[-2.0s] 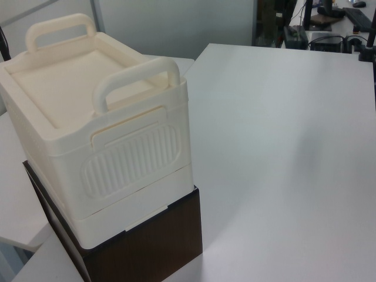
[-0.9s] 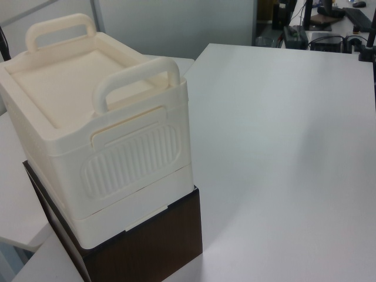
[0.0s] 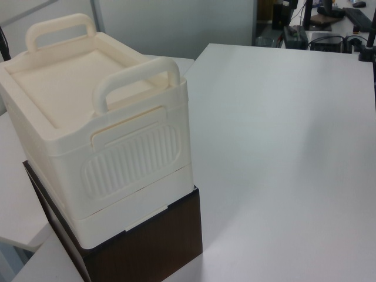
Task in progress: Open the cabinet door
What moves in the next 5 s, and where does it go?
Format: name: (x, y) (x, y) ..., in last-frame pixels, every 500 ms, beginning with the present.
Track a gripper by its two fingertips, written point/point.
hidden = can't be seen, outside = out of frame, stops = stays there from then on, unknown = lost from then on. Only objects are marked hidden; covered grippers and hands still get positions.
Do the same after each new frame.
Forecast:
gripper: (294, 8)/(286, 14) (294, 8)/(286, 13) (294, 8)/(286, 13) (294, 8)/(286, 13) (294, 7)/(287, 13) (295, 4)/(287, 9) (295, 3)/(287, 8) (293, 4)/(286, 9) (295, 14)/(296, 17) (282, 29)/(291, 31) (246, 55)/(260, 61)

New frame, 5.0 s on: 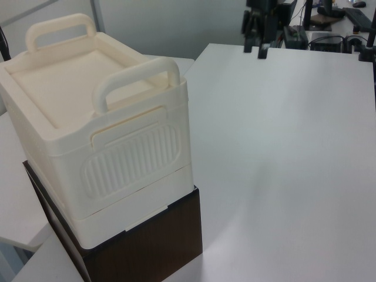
cream plastic cabinet door: (145, 108) (145, 108) (145, 108) (145, 108) (145, 108) (145, 108) (145, 108) (145, 108) (148, 107) (158, 100) (167, 90)
gripper: (247, 54)/(260, 61) (221, 78)/(240, 89) (210, 104)/(233, 119) (197, 129)/(217, 146) (181, 131)/(198, 149) (179, 136)/(188, 146) (180, 137)/(184, 141) (180, 137)/(183, 141) (185, 135)/(188, 139) (205, 119)/(208, 122) (228, 85)/(242, 94)

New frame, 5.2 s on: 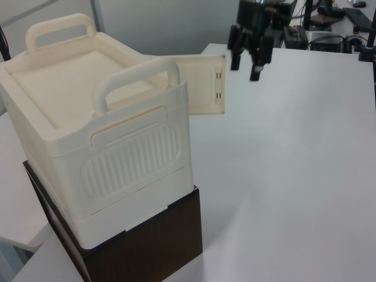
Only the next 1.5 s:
cream plastic cabinet door: (169, 86) (167, 79) (165, 77) (164, 76)
gripper: (235, 72)/(253, 82) (268, 44)/(284, 51) (289, 18)/(293, 28) (303, 13)/(298, 23)

